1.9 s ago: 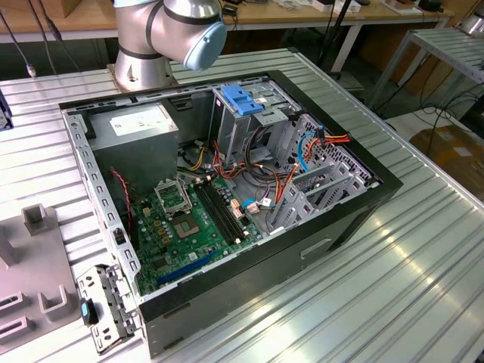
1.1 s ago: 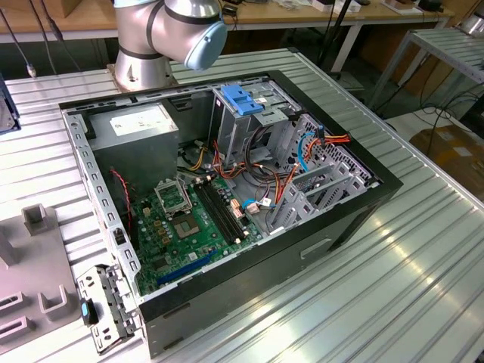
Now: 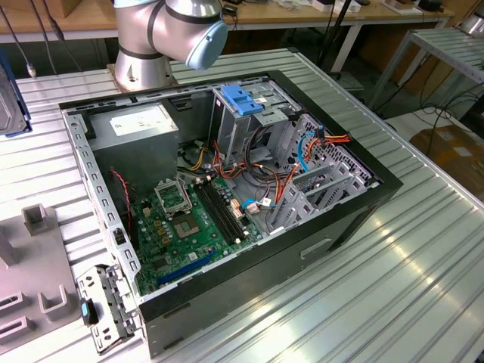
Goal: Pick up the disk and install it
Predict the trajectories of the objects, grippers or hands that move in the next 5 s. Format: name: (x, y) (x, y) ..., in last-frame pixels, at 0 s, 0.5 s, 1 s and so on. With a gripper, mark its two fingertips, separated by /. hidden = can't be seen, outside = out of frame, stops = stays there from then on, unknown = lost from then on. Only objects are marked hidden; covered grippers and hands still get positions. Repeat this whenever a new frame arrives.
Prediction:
hard disk in blue caddy: (8, 96) (9, 91) (10, 86) (11, 82) (13, 78) (14, 76) (15, 74) (16, 73) (18, 73) (20, 72) (23, 72)

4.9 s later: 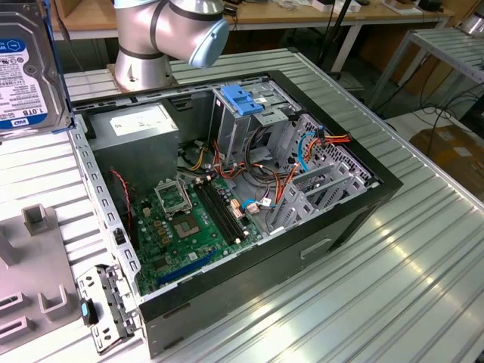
hard disk in blue caddy: (22, 72) (27, 72) (31, 72) (36, 72) (41, 73) (45, 72) (51, 71) (58, 71) (65, 70) (73, 70) (80, 69)
gripper: outside outside outside outside outside outside (2, 44)/(6, 59) (9, 44)/(13, 59) (20, 44)/(25, 58) (27, 43)/(33, 58) (37, 43)/(43, 58)

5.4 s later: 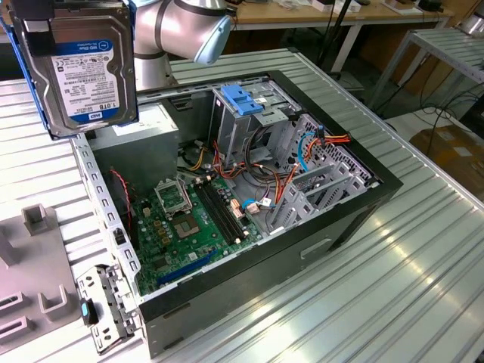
hard disk in blue caddy: (85, 69) (94, 68) (101, 68) (107, 68) (113, 68) (119, 67) (125, 67) (130, 68) (134, 69) (139, 70) (152, 69)
gripper: (44, 43)/(50, 57) (52, 43)/(58, 57) (64, 43)/(71, 57) (70, 44)/(78, 57) (78, 44)/(85, 57) (85, 44)/(93, 58) (92, 44)/(100, 57) (100, 44)/(108, 57) (106, 45)/(115, 58) (110, 47)/(119, 61) (122, 46)/(131, 60)

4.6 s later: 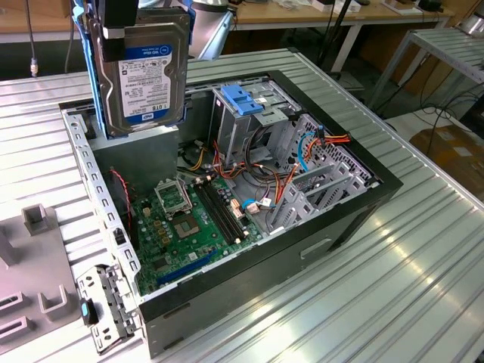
hard disk in blue caddy: (140, 70) (155, 68) (171, 67) (183, 65) (185, 66) (187, 66) (188, 66) (189, 67) (190, 68) stops
gripper: (112, 47)/(120, 61) (125, 46)/(134, 59) (144, 44)/(154, 57) (158, 43)/(168, 55) (161, 43)/(171, 55) (161, 43)/(171, 56) (162, 44)/(172, 57) (163, 45)/(173, 58) stops

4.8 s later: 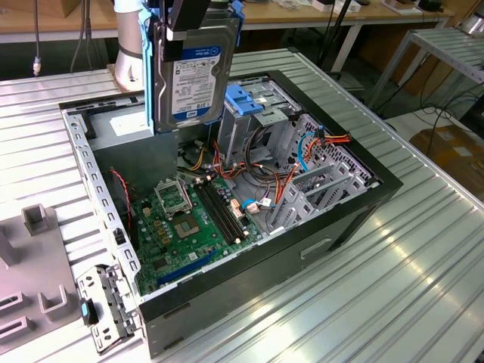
hard disk in blue caddy: (191, 70) (192, 71) (193, 72) (195, 73) (196, 74) (198, 74) (201, 74) (203, 74) stops
gripper: (165, 48)/(175, 60) (165, 48)/(176, 61) (166, 49)/(177, 62) (167, 50)/(178, 63) (169, 52)/(179, 65) (170, 53)/(181, 67) (174, 53)/(185, 66) (177, 53)/(188, 66) stops

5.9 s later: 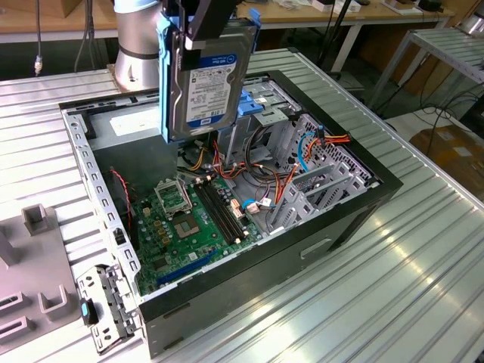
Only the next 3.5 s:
hard disk in blue caddy: (207, 76) (210, 79) (212, 81) (214, 84) (217, 86) (219, 88) (221, 89) (223, 91)
gripper: (181, 55)/(192, 69) (183, 57)/(194, 70) (186, 60)/(197, 74) (189, 63)/(200, 77) (191, 65)/(203, 79) (194, 66)/(206, 80) (196, 67)/(208, 82) (197, 69)/(210, 83)

